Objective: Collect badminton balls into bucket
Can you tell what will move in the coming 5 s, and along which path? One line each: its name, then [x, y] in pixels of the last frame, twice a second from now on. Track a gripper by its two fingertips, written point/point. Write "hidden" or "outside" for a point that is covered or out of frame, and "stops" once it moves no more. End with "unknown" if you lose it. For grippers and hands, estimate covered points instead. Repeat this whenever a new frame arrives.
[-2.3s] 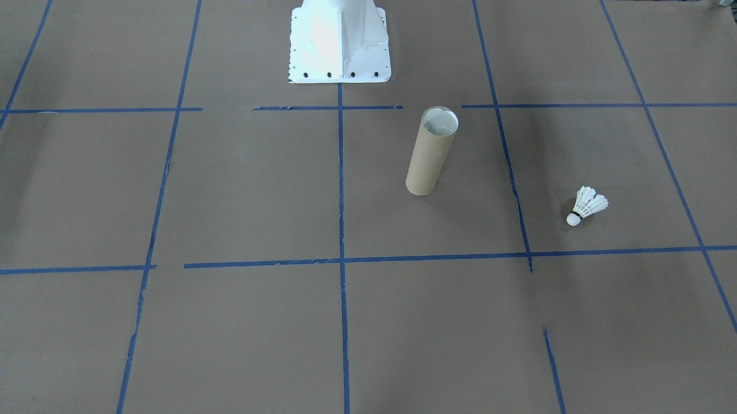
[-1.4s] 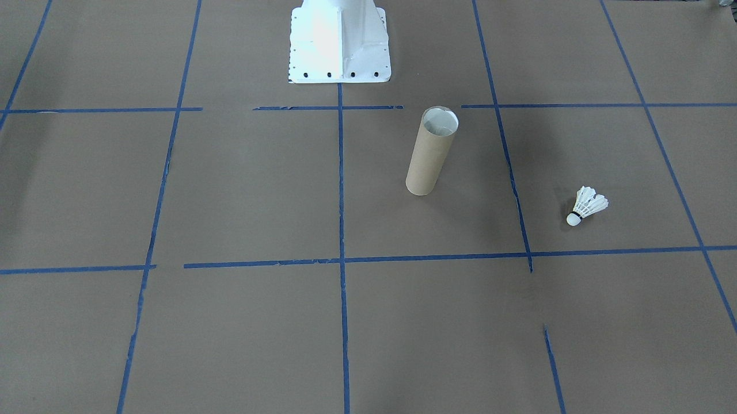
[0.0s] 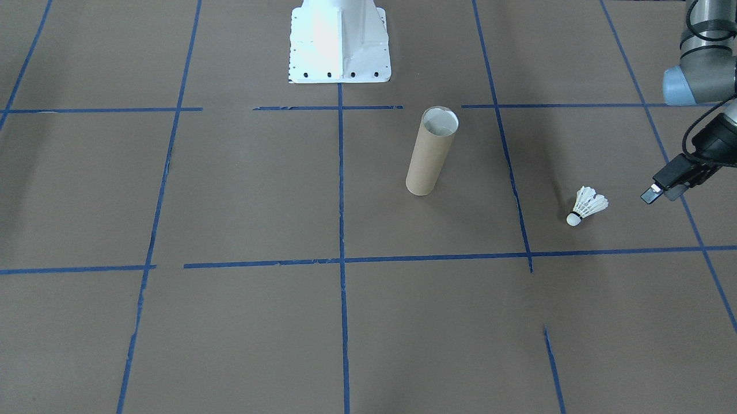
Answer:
white badminton shuttlecock: [587, 205] [587, 205] [587, 206] [587, 206] [585, 206] [583, 206] [578, 200] [572, 190] [573, 170] [586, 130] [592, 94]
black two-finger gripper: [645, 201]/[664, 195] [622, 207]/[637, 200] [598, 212]/[610, 204] [581, 216]/[589, 207] [578, 215]/[584, 209] [575, 213]/[579, 210] [569, 208]/[572, 205] [560, 199]/[564, 196] [558, 177]/[563, 175] [569, 134]/[574, 133] [573, 94]/[578, 95]

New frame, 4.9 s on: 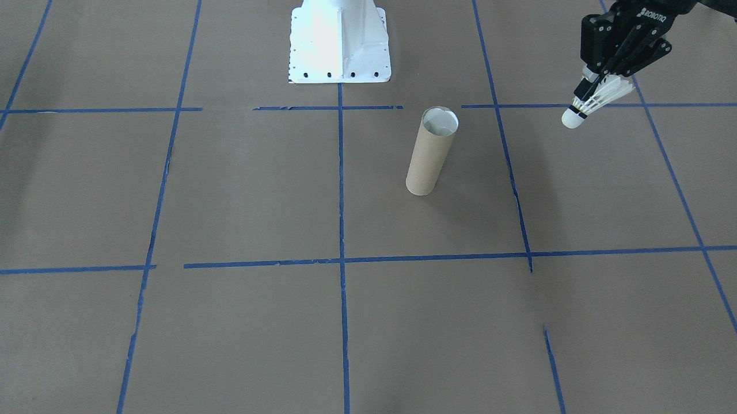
white badminton shuttlecock: [598, 98] [567, 78] [536, 68] [506, 60] [480, 73] [457, 95] [453, 103] [453, 108] [452, 113] [440, 121] [440, 121]
black two-finger gripper: [578, 98]/[584, 99] [548, 79]/[553, 80] [518, 70]/[525, 71] [489, 63]/[496, 62] [465, 76]/[473, 75] [443, 97]/[452, 95] [438, 103]/[448, 102] [436, 105]/[448, 105] [433, 106]/[449, 108] [409, 93]/[463, 102] [419, 125]/[473, 139]

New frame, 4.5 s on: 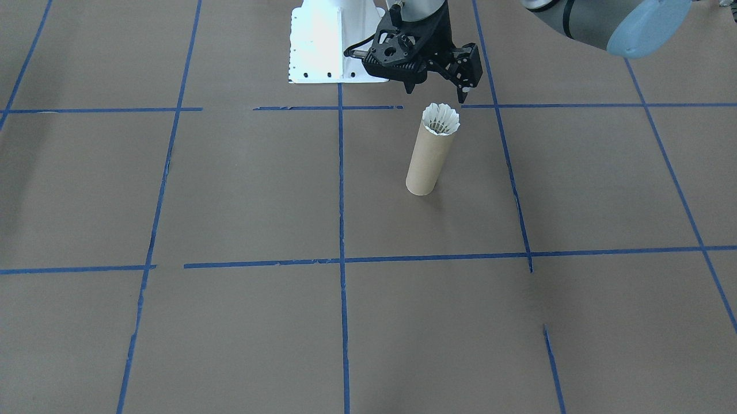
black two-finger gripper: [409, 93]/[463, 102] [419, 125]/[473, 139] [425, 145]/[480, 162] outside outside outside outside outside outside outside outside

